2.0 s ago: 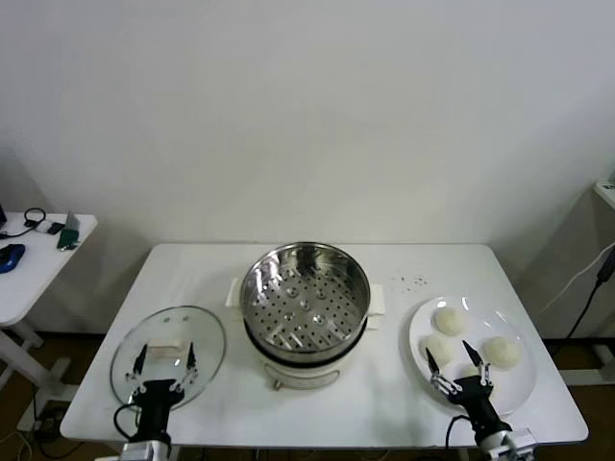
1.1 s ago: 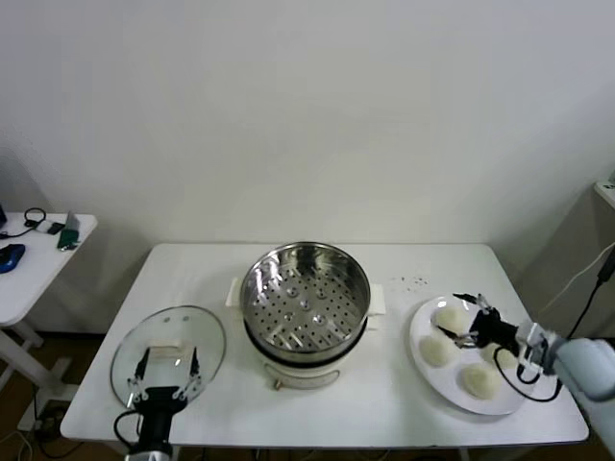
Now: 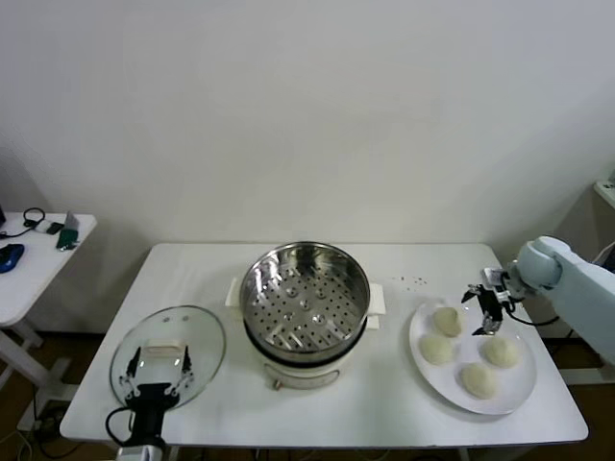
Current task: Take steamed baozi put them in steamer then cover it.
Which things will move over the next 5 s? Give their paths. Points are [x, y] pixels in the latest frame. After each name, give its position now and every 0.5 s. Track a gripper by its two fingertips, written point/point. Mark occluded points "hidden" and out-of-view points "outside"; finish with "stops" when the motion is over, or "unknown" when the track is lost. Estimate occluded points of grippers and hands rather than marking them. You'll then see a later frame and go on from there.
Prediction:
white baozi: [449, 321] [447, 321] [446, 319] [443, 306] [412, 252] [349, 230] [311, 257] [307, 275] stops
robot's left gripper: [140, 350]/[185, 349] [137, 352]/[183, 350] [134, 354]/[180, 351] [130, 356]/[177, 353] [132, 356]/[178, 352] [134, 360]/[180, 357] [129, 360]/[176, 357] [126, 362]/[173, 358] [125, 363]/[172, 359] [127, 360]/[174, 357] [129, 359]/[175, 356]
robot's right gripper: [462, 305]/[472, 337] [447, 306]/[458, 337] [444, 309]/[456, 336] [440, 297]/[454, 324] [402, 237]/[424, 260] [330, 226]/[363, 239] [294, 262]/[328, 265] [291, 280]/[324, 279] [292, 279]/[327, 279] [318, 247]/[354, 257] [388, 232]/[413, 261]

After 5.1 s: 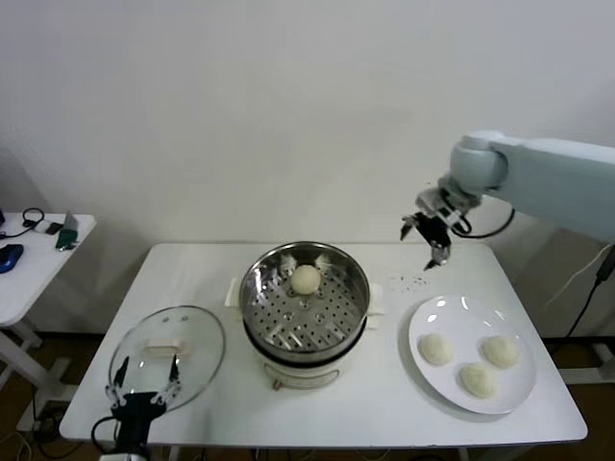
white baozi: [436, 350] [436, 350] [436, 350] [435, 350] [435, 347] [426, 301] [380, 255] [321, 261] [285, 289] [276, 306] [275, 306]
robot's left gripper: [128, 360]/[174, 358] [124, 363]/[171, 360] [123, 365]/[170, 361] [122, 366]/[169, 363] [123, 367]/[169, 364] [129, 364]/[176, 362] [141, 362]/[188, 362] [137, 362]/[184, 362] [132, 363]/[179, 364] stops
robot's right gripper: [407, 243]/[429, 274] [444, 300]/[461, 335] [440, 326]/[453, 361] [433, 334]/[444, 369] [433, 337]/[442, 365] [427, 297]/[432, 324] [384, 241]/[388, 270] [320, 248]/[322, 278] [282, 285]/[285, 315] [276, 295]/[280, 324] [280, 288]/[286, 323]

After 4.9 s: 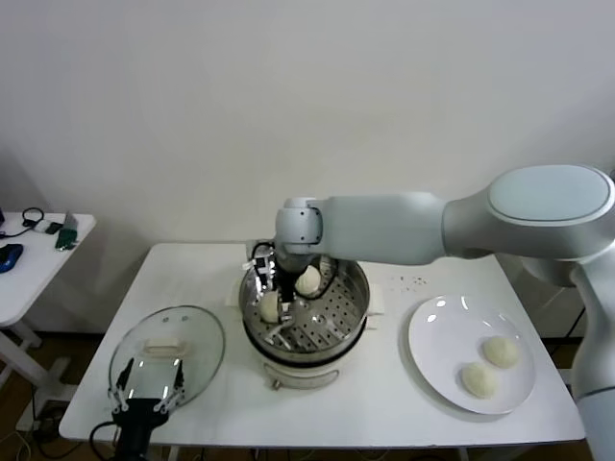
white baozi: [479, 380] [479, 380] [479, 380] [479, 380] [479, 380] [480, 379] [471, 363] [437, 299] [383, 271] [352, 297] [321, 322]
robot's left gripper: [132, 362]/[180, 363] [128, 359]/[176, 359] [123, 358]/[171, 357] [130, 357]/[178, 358] [131, 361]/[179, 361] [130, 361]/[177, 361] [130, 360]/[178, 360] [131, 359]/[178, 359] [130, 362]/[178, 361] [120, 364]/[169, 363] [121, 367]/[170, 365]
robot's right gripper: [278, 291]/[283, 325] [315, 265]/[325, 300] [400, 283]/[415, 320] [456, 337]/[472, 375] [473, 357]/[490, 396] [475, 366]/[490, 399] [471, 360]/[485, 391] [431, 284]/[453, 308] [365, 263]/[398, 276] [313, 298]/[347, 298] [298, 332]/[332, 326]

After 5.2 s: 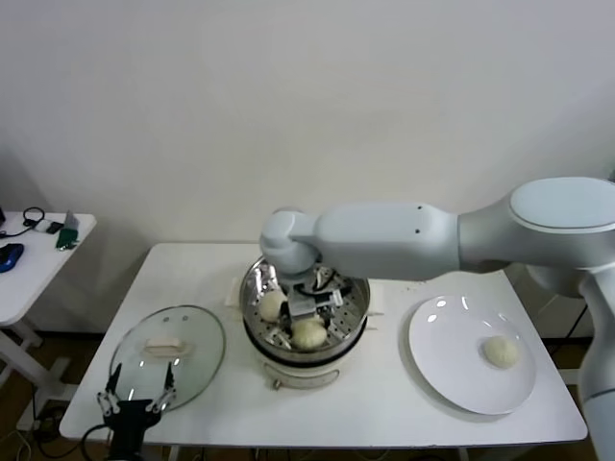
white baozi: [501, 352] [501, 352] [501, 352] [501, 352] [501, 352] [501, 352] [501, 352] [481, 319] [428, 265] [361, 248] [337, 282]
robot's left gripper: [120, 367]/[169, 365] [119, 366]/[168, 364] [125, 362]/[173, 360] [126, 357]/[175, 355] [131, 357]/[179, 355] [129, 358]/[177, 356] [127, 357]/[175, 355] [130, 355]/[177, 354] [140, 352]/[187, 352] [143, 349]/[191, 351] [137, 351]/[185, 353]
robot's right gripper: [296, 337]/[330, 330] [293, 327]/[333, 321] [334, 263]/[371, 279] [428, 265]/[449, 298] [485, 317]/[501, 352] [500, 334]/[514, 369] [499, 340]/[510, 369] [487, 320]/[495, 346] [434, 251]/[438, 277] [366, 235]/[369, 263] [340, 271]/[344, 298]

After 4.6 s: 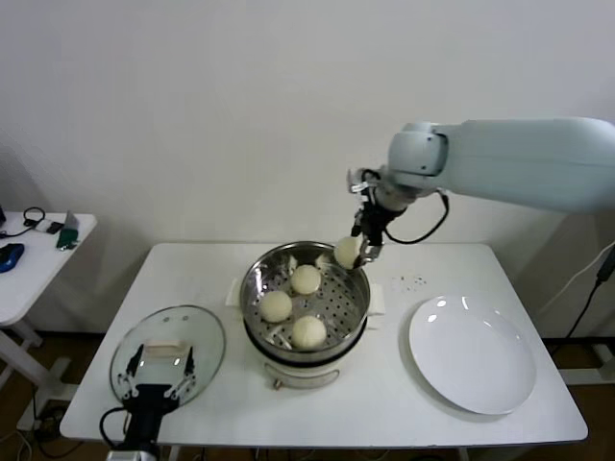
white baozi: [350, 252] [333, 290] [335, 300] stops
robot's left gripper: [143, 349]/[190, 350] [136, 353]/[184, 354] [135, 355]/[182, 357] [135, 353]/[183, 355] [133, 349]/[181, 350] [134, 347]/[182, 351] [136, 339]/[183, 348] [150, 336]/[178, 359] [157, 334]/[168, 358] [159, 328]/[165, 352] [161, 317]/[167, 340]
robot's right gripper: [357, 241]/[361, 268] [338, 277]/[343, 304] [339, 289]/[344, 315] [337, 284]/[344, 317] [340, 263]/[346, 296] [342, 218]/[339, 255] [381, 184]/[356, 212] [446, 214]/[413, 226] [486, 260]/[451, 266] [500, 273]/[463, 277] [495, 286]/[459, 291]

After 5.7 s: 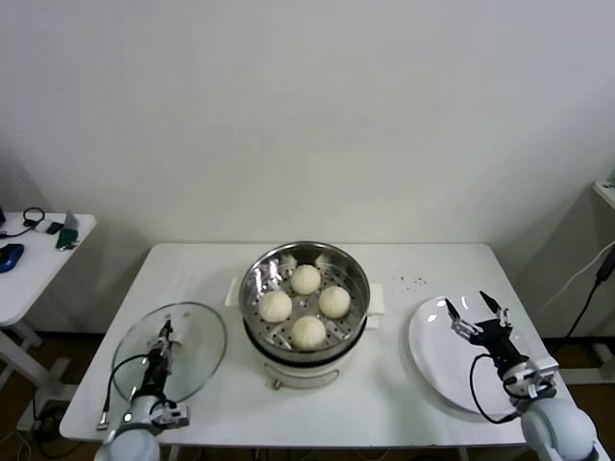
glass lid with cream handle: [169, 354] [154, 344] [139, 333] [134, 311] [190, 281] [253, 270] [285, 282] [301, 291] [304, 294] stops
robot's left gripper: [167, 321]/[170, 331] [163, 323]/[164, 325] [141, 304]/[142, 306] [130, 279]/[132, 281] [180, 249]/[182, 252] [243, 234]/[244, 237] [287, 244]/[288, 246] [300, 254]/[301, 257] [305, 259]/[306, 262] stops
robot's right gripper: [484, 293]/[449, 300] [484, 294]/[449, 302] [488, 290]/[453, 298] [485, 287]/[450, 295] [480, 288]/[446, 297] [485, 293]/[451, 302] [488, 298]/[454, 307] [489, 298]/[455, 308] stops

